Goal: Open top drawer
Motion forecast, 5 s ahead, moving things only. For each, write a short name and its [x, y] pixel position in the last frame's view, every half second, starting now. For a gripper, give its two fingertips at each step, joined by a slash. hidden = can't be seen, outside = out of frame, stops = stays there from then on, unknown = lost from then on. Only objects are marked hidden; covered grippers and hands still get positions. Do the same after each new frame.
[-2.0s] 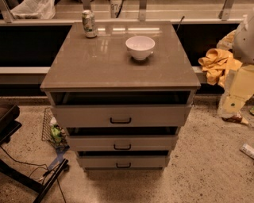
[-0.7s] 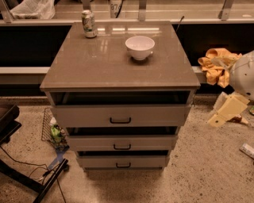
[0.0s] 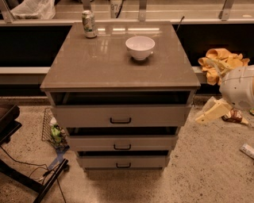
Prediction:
robot gripper with yellow fingers: [207, 61]/[195, 120] [206, 64]/[193, 123] [202, 74]/[188, 132] [190, 88]/[174, 141] [181, 91]/[168, 141] [176, 93]/[165, 140] [175, 94]/[163, 140] [174, 96]/[161, 139] [173, 96]/[160, 137] [170, 97]/[158, 133] [169, 100]/[156, 128]

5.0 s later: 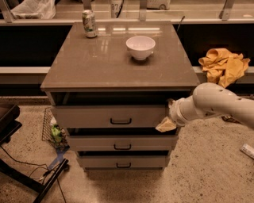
grey top drawer with black handle: [121, 110] [121, 111] [121, 112] [121, 113] [120, 115] [120, 118] [120, 119] [120, 121] [120, 123] [120, 126] [120, 130]
robot gripper with yellow fingers: [169, 100]/[156, 128] [168, 103]/[158, 124] [167, 105]/[161, 120] [166, 108]/[162, 119] [165, 113]/[163, 123] [166, 118]/[165, 127] [167, 121]/[166, 130] [169, 124]/[168, 134] [171, 128]/[169, 138] [176, 136]/[175, 143] [181, 143]/[180, 148]

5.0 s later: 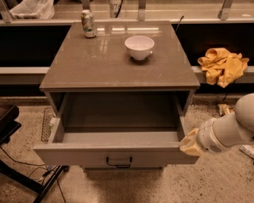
grey top drawer with black handle: [120, 130] [120, 129] [120, 128] [120, 128] [120, 128] [120, 128] [120, 128] [120, 130] [120, 135] [120, 140] [120, 146]
robot gripper with yellow fingers: [181, 143]/[180, 148] [184, 147]/[184, 151] [188, 150]/[189, 155] [185, 144]/[186, 149] [177, 130]/[178, 134] [169, 123]/[170, 127] [160, 126]/[160, 130] [160, 129]/[161, 133] [161, 136]/[162, 140] [162, 146]/[163, 150] [163, 164]/[164, 167]

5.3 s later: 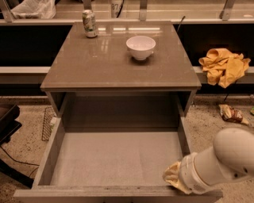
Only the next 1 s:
grey top drawer with black handle: [119, 151] [119, 156] [119, 156]
robot gripper with yellow fingers: [163, 175]/[164, 179] [163, 179]/[163, 190] [166, 165]/[163, 195]

